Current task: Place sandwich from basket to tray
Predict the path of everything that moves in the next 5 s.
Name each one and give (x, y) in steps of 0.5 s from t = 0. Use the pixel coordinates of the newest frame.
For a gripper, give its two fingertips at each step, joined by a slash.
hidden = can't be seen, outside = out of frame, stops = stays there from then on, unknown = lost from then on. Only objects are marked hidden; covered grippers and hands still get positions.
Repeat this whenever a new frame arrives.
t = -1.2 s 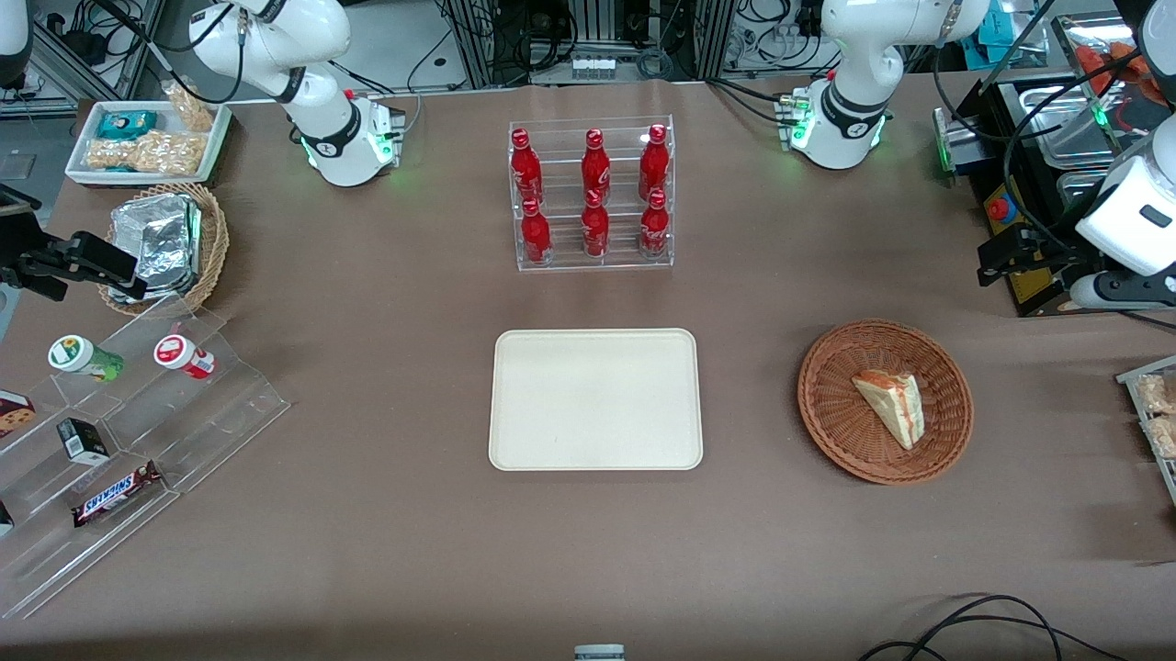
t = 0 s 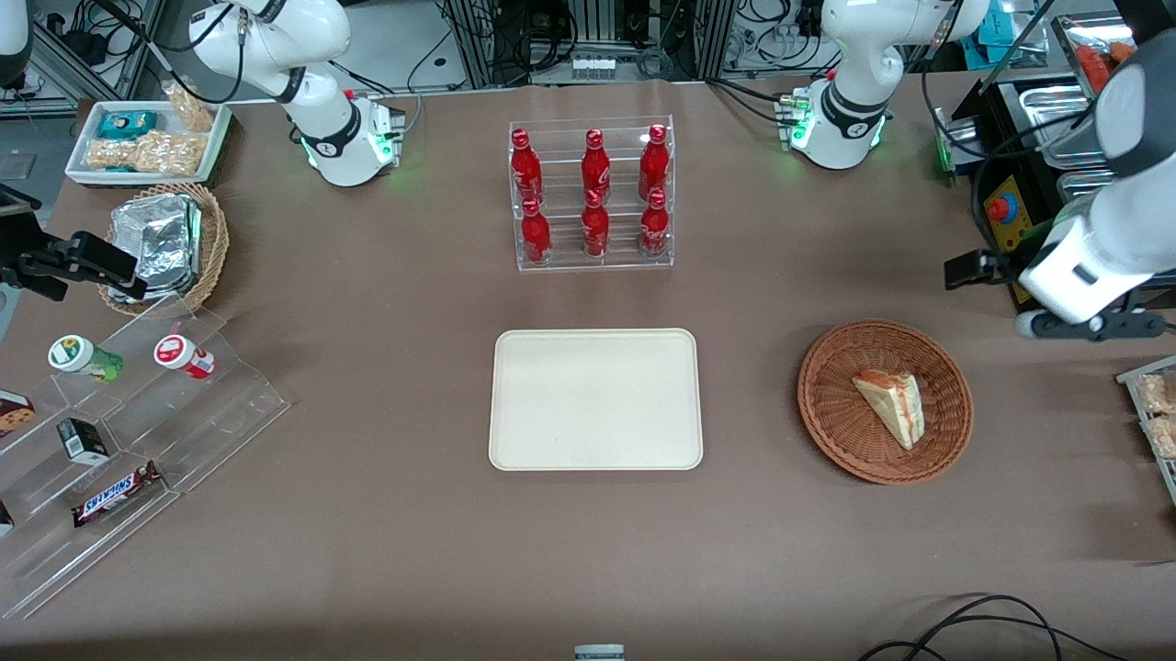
triangular sandwich: (891, 404) (891, 404) (891, 404) (891, 404) (887, 394) (839, 383) (709, 394) (618, 401) (599, 403) stops
gripper: (949, 285)/(1018, 284) (903, 353)/(960, 347) (889, 386)/(933, 360) (881, 399)/(912, 373) (896, 389)/(903, 382) (839, 371)/(846, 366) (683, 382)/(691, 380) (605, 374)/(613, 373) (594, 381)/(603, 380) (572, 379)/(612, 376) (615, 334)/(677, 324)

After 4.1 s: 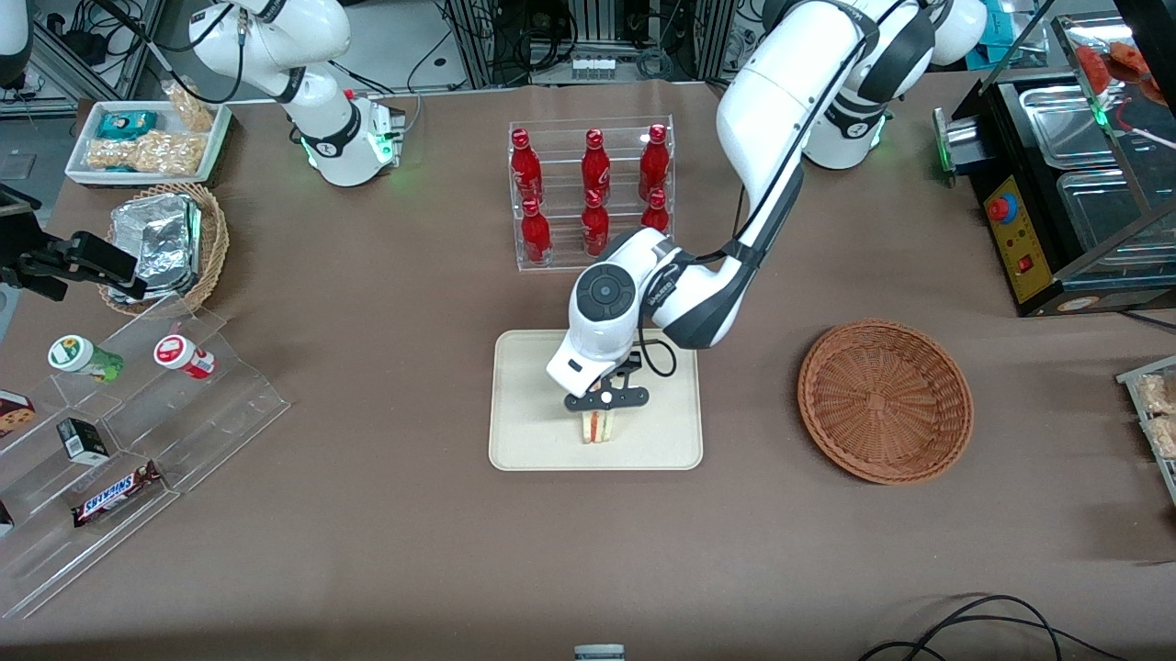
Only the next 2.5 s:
gripper: (592, 380)/(604, 379) (571, 371)/(620, 367) (637, 332)/(700, 320) (749, 345)/(810, 325) (887, 287)/(955, 280) (945, 263)/(1019, 261)

